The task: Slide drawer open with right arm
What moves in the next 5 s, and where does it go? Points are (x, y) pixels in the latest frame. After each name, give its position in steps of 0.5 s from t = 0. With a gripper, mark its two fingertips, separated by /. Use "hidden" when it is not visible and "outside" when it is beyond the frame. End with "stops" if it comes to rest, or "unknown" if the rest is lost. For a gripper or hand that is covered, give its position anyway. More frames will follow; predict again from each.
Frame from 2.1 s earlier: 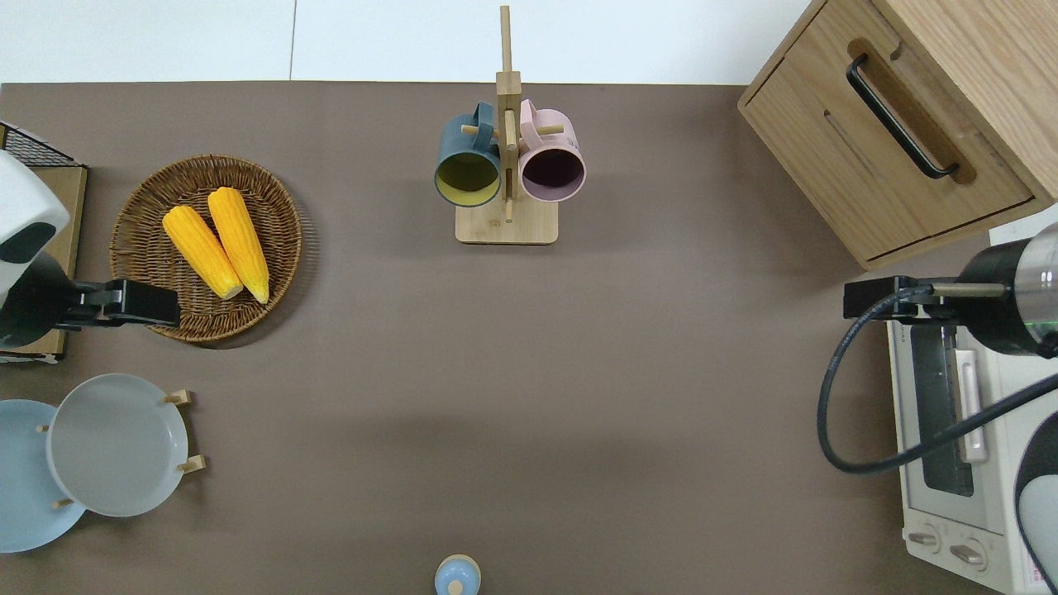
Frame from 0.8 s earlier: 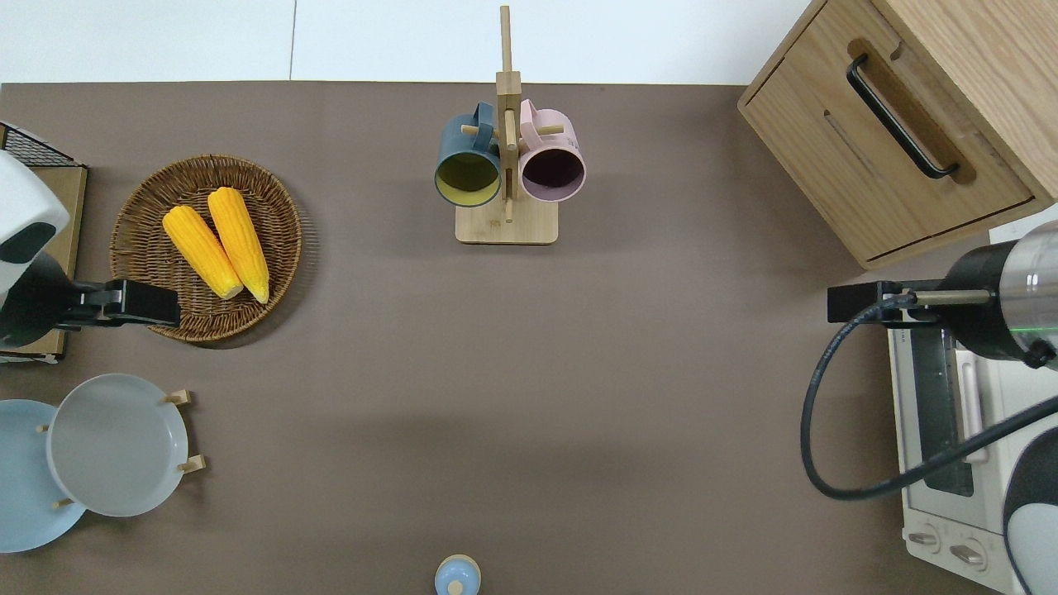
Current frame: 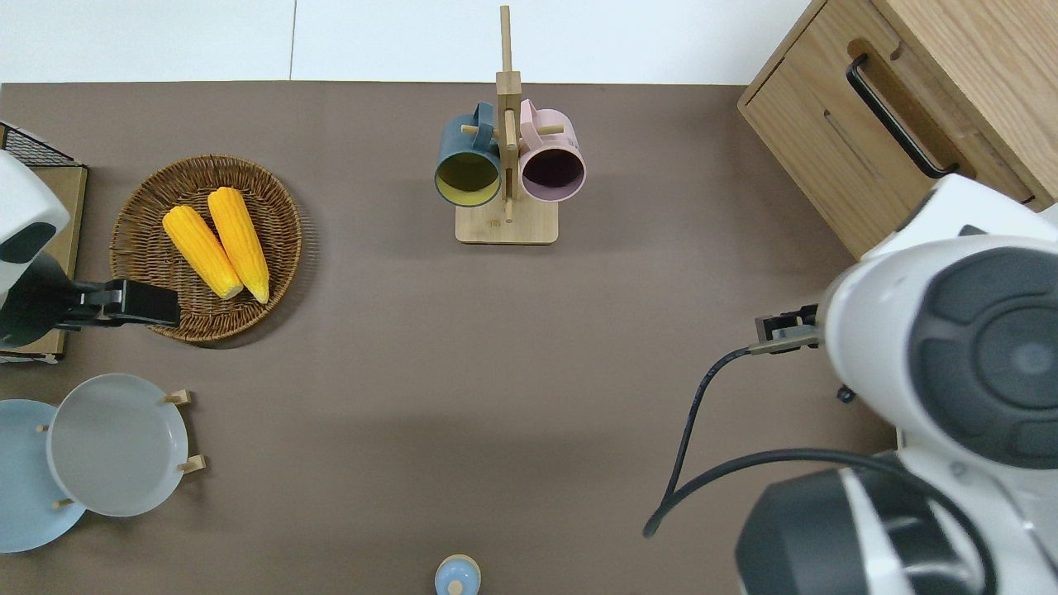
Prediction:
wooden drawer with black handle: (985, 73) (985, 73) (985, 73) (985, 73) (985, 73) (985, 73) (985, 73) (985, 73) (985, 73) (982, 75) (967, 84)
right gripper: (876, 311)/(870, 321) (867, 276)/(862, 285) (857, 243)/(852, 251) (841, 218)/(836, 226) (824, 193)/(819, 202) (848, 153)/(842, 161) (886, 130)/(880, 140) (919, 112)/(912, 123) (922, 113)/(913, 125) (907, 123)/(901, 131) (889, 132)/(883, 140)

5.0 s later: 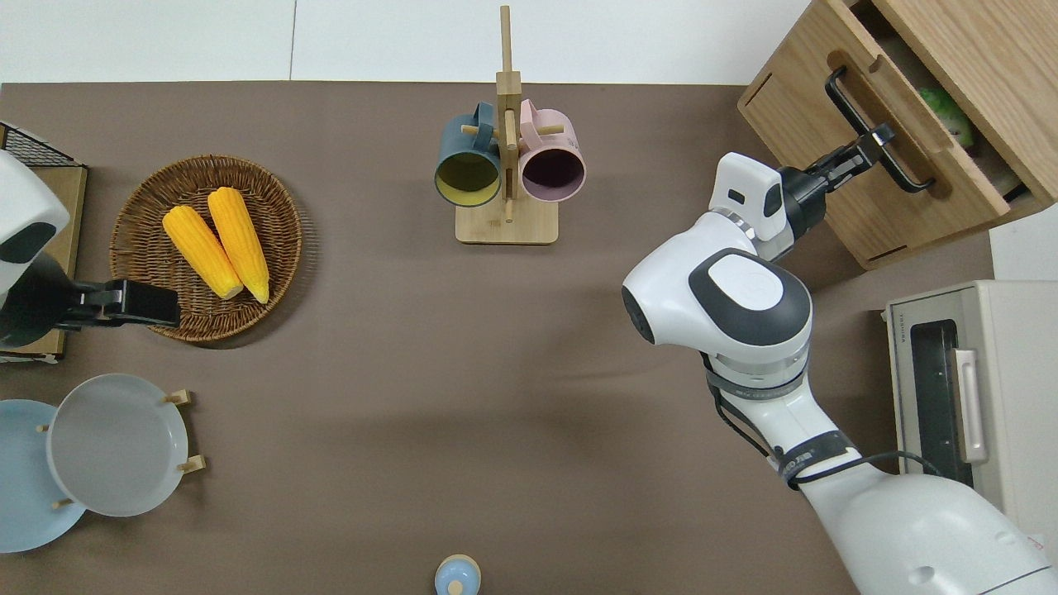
wooden drawer with black handle: (967, 84) (918, 117) (868, 150) (842, 167) (830, 176) (824, 181) stops
small green carton: (944, 119) (891, 153) (840, 188) (812, 209) (799, 219) (793, 224) (793, 225) (793, 225) (793, 225) (793, 225) hidden
right gripper: (889, 132)/(883, 140) (831, 171)/(825, 179) (773, 211)/(767, 219) (744, 232)/(738, 239) (730, 245)/(724, 251) (722, 253)/(715, 260) (719, 258)/(709, 266) (708, 262)/(700, 271) (691, 280)/(686, 288) (751, 269)/(745, 279) (823, 264)/(818, 274)

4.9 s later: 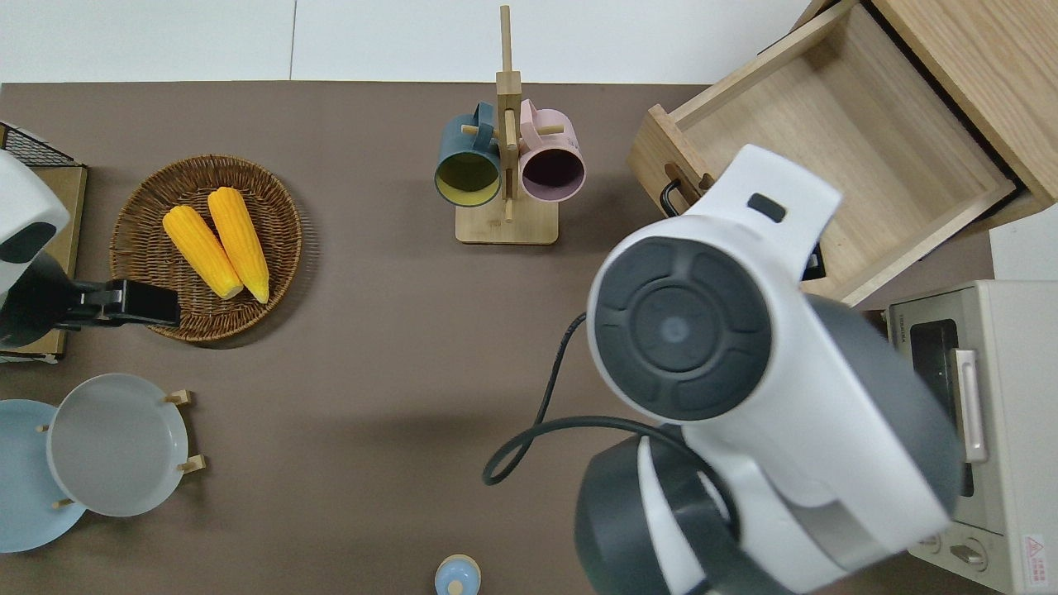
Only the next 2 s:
right gripper: (822, 261)/(817, 271) (830, 286)/(828, 296) (839, 308)/(839, 317) stops

